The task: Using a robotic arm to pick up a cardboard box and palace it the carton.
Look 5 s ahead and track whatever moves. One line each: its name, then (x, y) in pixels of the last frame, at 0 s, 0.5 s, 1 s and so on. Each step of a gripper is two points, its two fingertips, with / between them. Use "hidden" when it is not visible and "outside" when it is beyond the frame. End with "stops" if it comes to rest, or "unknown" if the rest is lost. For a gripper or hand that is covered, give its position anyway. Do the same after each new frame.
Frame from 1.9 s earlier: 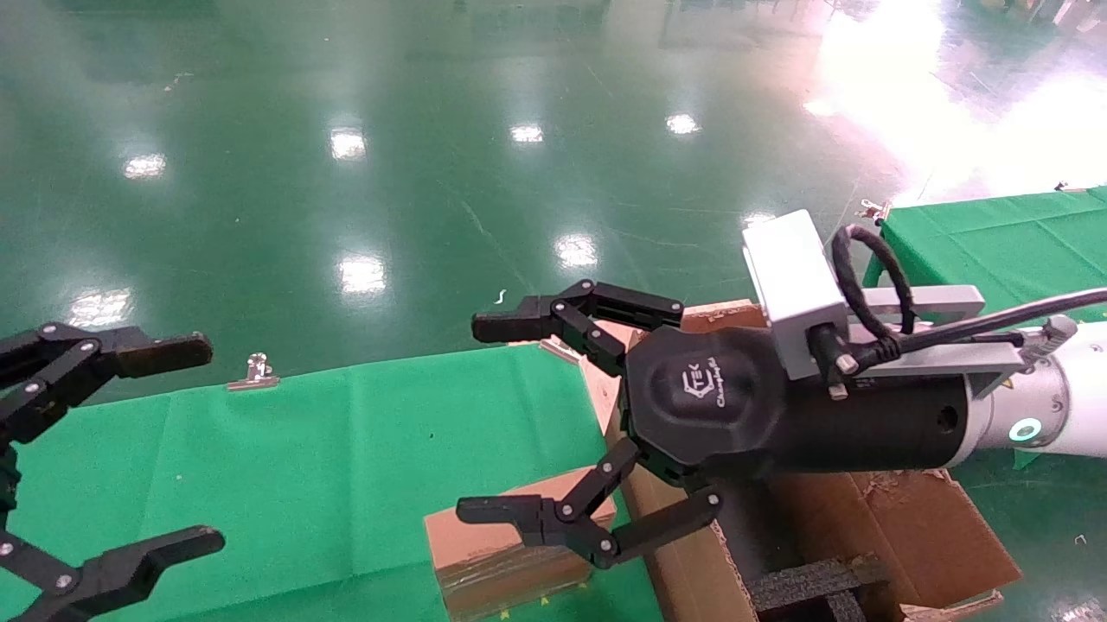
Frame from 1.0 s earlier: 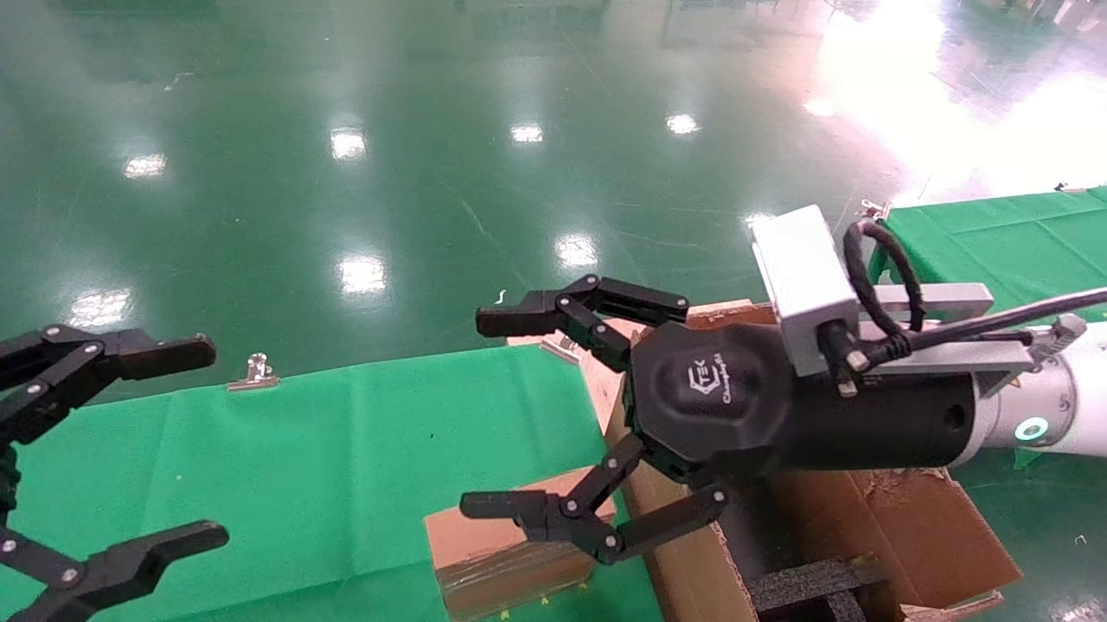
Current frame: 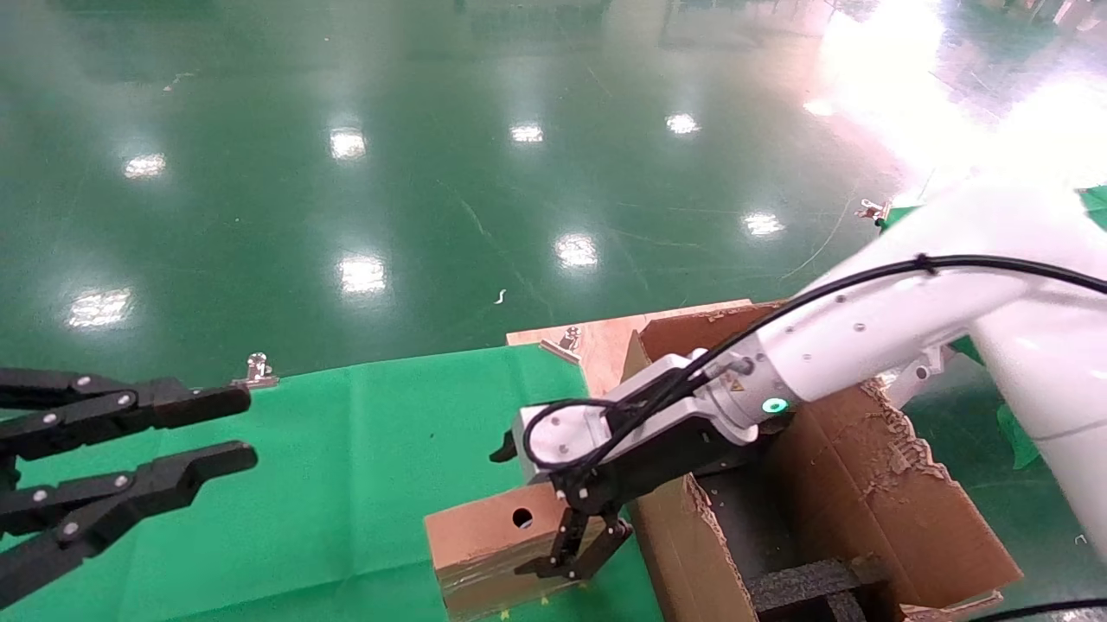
small cardboard box: (517, 543) (517, 543) (517, 543) (517, 541) (514, 530) (504, 472) (532, 348) (605, 315) (784, 302) (844, 354) (834, 354)
robot's left gripper: (111, 503)/(108, 431) (117, 473)/(116, 455) (117, 471)/(116, 456) (112, 497)/(109, 435) (90, 544)/(87, 405) (69, 572)/(67, 391) stops
robot's right gripper: (520, 563)/(499, 472) (548, 556)/(514, 478) (555, 553)/(518, 479) (547, 550)/(517, 487) (535, 538)/(519, 504) (524, 482)/(517, 464) (561, 355)/(554, 338) (633, 314)/(628, 297) (796, 307)/(793, 292) (873, 353)/(872, 339) (867, 355)/(869, 343)

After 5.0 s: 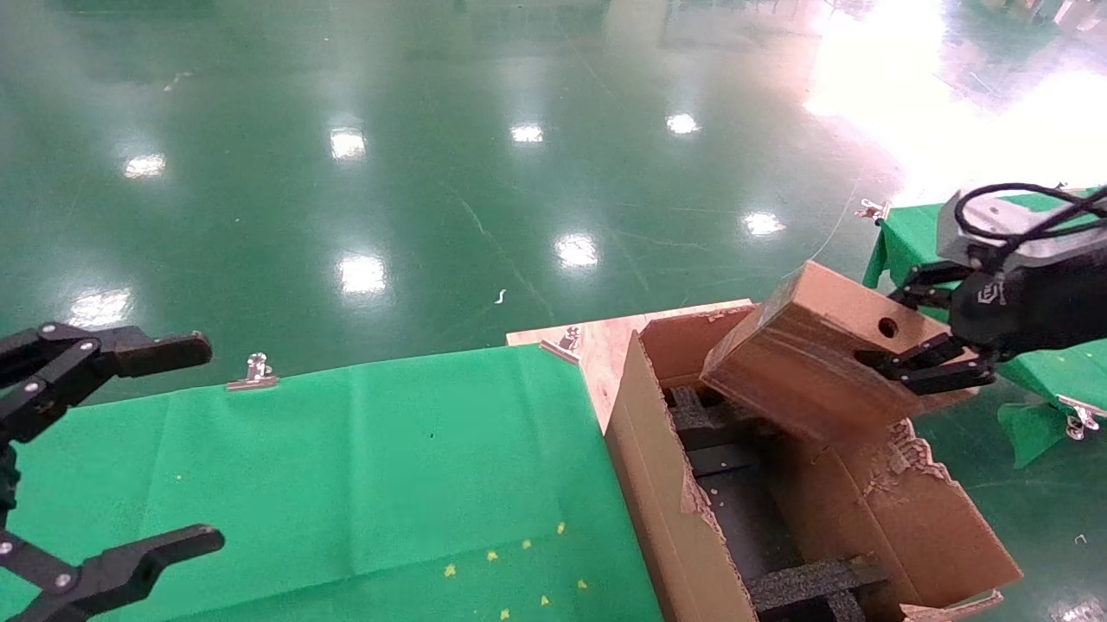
small cardboard box: (834, 354) (852, 364) (871, 374) (889, 400) (888, 429) (871, 450) (853, 468) (837, 477) (830, 486) stops
robot's right gripper: (867, 355)/(869, 343) (890, 358)/(897, 352) (896, 356)/(904, 352) (905, 377)/(914, 375) (904, 409)/(914, 407) (880, 432)/(890, 430) (859, 453)/(869, 450) (838, 466)/(847, 463) (828, 476)/(836, 473) (821, 483)/(830, 480) (820, 475)/(837, 470)

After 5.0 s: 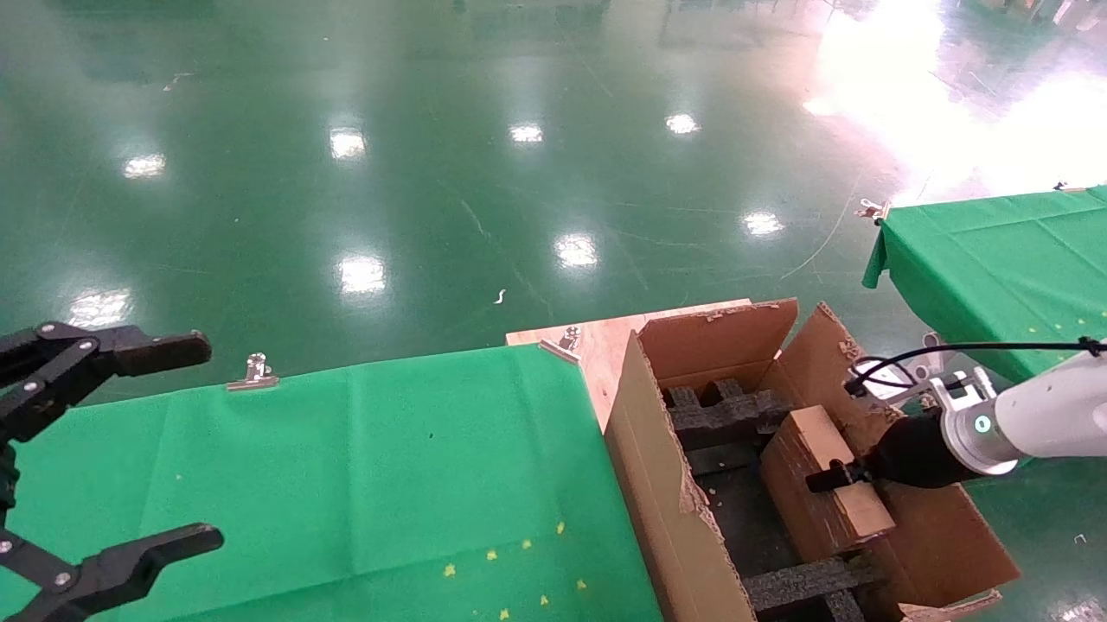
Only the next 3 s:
small cardboard box: (823, 486) (801, 505) stops
robot's right gripper: (820, 475)/(837, 470) (810, 440)/(845, 428) (757, 335)/(801, 315) (712, 294)/(754, 268) (644, 324)/(681, 292) (548, 364)/(578, 315) (486, 405)/(509, 327)

